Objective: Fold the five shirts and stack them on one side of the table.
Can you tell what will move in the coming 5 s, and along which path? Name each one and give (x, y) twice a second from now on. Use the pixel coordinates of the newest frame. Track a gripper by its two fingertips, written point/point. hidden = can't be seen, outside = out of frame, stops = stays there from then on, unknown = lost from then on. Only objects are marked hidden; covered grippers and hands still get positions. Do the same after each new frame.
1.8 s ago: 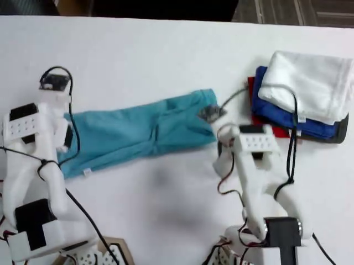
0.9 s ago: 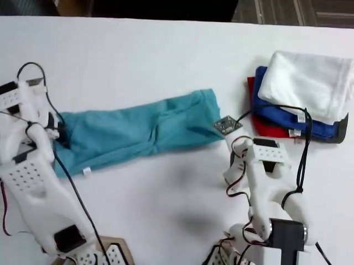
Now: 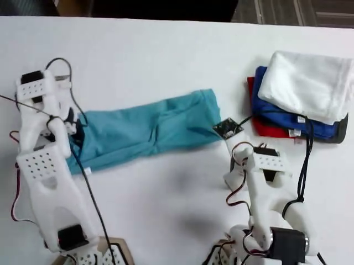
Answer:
teal shirt: (142, 131) (138, 130) (134, 129) (131, 128) (134, 127) (136, 127) (136, 127) (136, 127) (136, 127) (136, 128) (140, 131)
left gripper: (78, 145)/(74, 145) (88, 135)/(84, 135) (99, 125)/(95, 124) (110, 115)/(105, 114) (138, 113)/(131, 110) (112, 107)/(100, 105) (46, 99)/(32, 102) outside outside outside outside
right gripper: (233, 172)/(242, 168) (233, 172)/(242, 168) (233, 172)/(242, 168) (233, 172)/(242, 168) (233, 172)/(242, 168) (231, 167)/(240, 163) (214, 153)/(224, 148) (180, 138)/(191, 133) (145, 124)/(159, 117) (129, 116)/(139, 111) (145, 132)/(151, 128)

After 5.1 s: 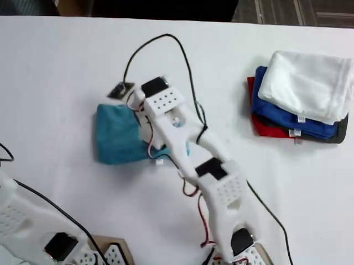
teal shirt: (141, 131) (141, 131) (140, 131) (139, 131) (139, 130) (139, 130) (136, 129) stops
left gripper: outside outside outside outside (66, 127)/(54, 126) (102, 117)/(91, 113) (92, 122)/(84, 119) (82, 125)/(75, 122) (68, 127)/(59, 125) (46, 134)/(37, 133) (36, 137)/(28, 137)
right gripper: (148, 135)/(154, 131) (143, 127)/(154, 120) (137, 121)/(147, 114) (131, 114)/(141, 108) (166, 96)/(176, 92) (173, 123)/(184, 116) (176, 137)/(186, 130) (174, 135)/(184, 129) (166, 117)/(177, 111) (153, 107)/(169, 101) (147, 119)/(162, 113)

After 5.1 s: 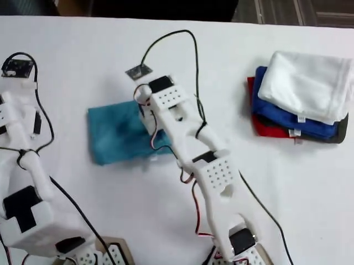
teal shirt: (135, 130) (139, 132) (168, 115) (235, 68) (275, 69) (298, 74) (308, 76) (312, 76) stops
left gripper: (35, 138)/(27, 138) (35, 138)/(27, 138) (36, 138)/(27, 138) (38, 136)/(29, 136) (39, 138)/(30, 138) (40, 140)/(32, 140) (42, 143)/(33, 143) (42, 143)/(33, 143) (41, 142)/(33, 142) stops
right gripper: (147, 123)/(160, 116) (152, 122)/(161, 117) (180, 104)/(186, 101) (239, 62)/(246, 60) (290, 64)/(297, 64) (323, 71)/(329, 73) (331, 74)/(338, 76) (330, 72)/(341, 75) (279, 76)/(292, 78) (303, 83)/(315, 84) (303, 76)/(314, 77)

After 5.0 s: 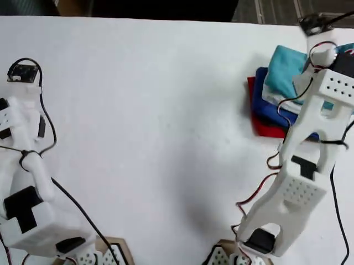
left gripper: (39, 141)/(31, 141) (60, 152)/(52, 149) (74, 187)/(68, 185) (85, 198)/(78, 197) (90, 200)/(83, 200) (95, 202)/(88, 201) (101, 203)/(94, 201) stops
right gripper: (303, 76)/(314, 77) (265, 104)/(278, 104) (245, 174)/(255, 174) (241, 196)/(249, 195) (238, 196)/(246, 194) stops

